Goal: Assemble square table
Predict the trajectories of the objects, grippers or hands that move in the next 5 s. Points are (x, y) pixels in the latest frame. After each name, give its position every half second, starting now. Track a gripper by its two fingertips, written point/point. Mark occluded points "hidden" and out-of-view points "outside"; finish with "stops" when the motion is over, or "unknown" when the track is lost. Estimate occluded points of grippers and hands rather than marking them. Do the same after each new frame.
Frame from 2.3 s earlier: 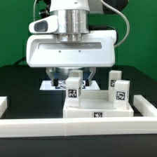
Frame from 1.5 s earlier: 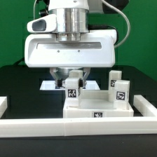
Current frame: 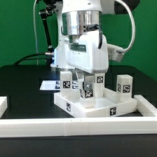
white table leg: (88, 93) (91, 94) (93, 94) (93, 94) (93, 94) (93, 94) (92, 94) (94, 94) (97, 94) (99, 95) (100, 95)
gripper: (82, 87)/(87, 89) (90, 87)/(90, 89) (88, 86)/(94, 91) (83, 87)/(102, 90) (79, 89)/(106, 89) (79, 89)/(106, 89) (86, 89)/(98, 89) (90, 88)/(100, 89) (96, 88)/(101, 91) (97, 88)/(101, 92) (93, 88)/(108, 93)

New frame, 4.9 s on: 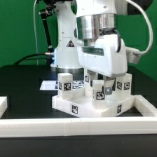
white table leg: (100, 95) (100, 95) (100, 95) (100, 95) (100, 95) (102, 95) (103, 95) (105, 95) stops
gripper: (95, 88)/(107, 93) (89, 89)/(111, 92) (85, 91)/(112, 91) (85, 91)/(112, 90) (92, 91)/(104, 91) (95, 90)/(107, 91) (100, 90)/(108, 92) (103, 89)/(107, 92) (101, 89)/(110, 93) (95, 89)/(119, 92) (93, 90)/(121, 91)

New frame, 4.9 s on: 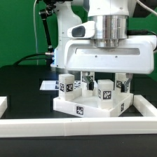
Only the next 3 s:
gripper: (94, 90)/(121, 91) (90, 91)/(117, 91) (97, 91)/(109, 91) (103, 90)/(115, 91) (104, 90)/(114, 92) (100, 89)/(107, 92) (96, 87)/(115, 93)

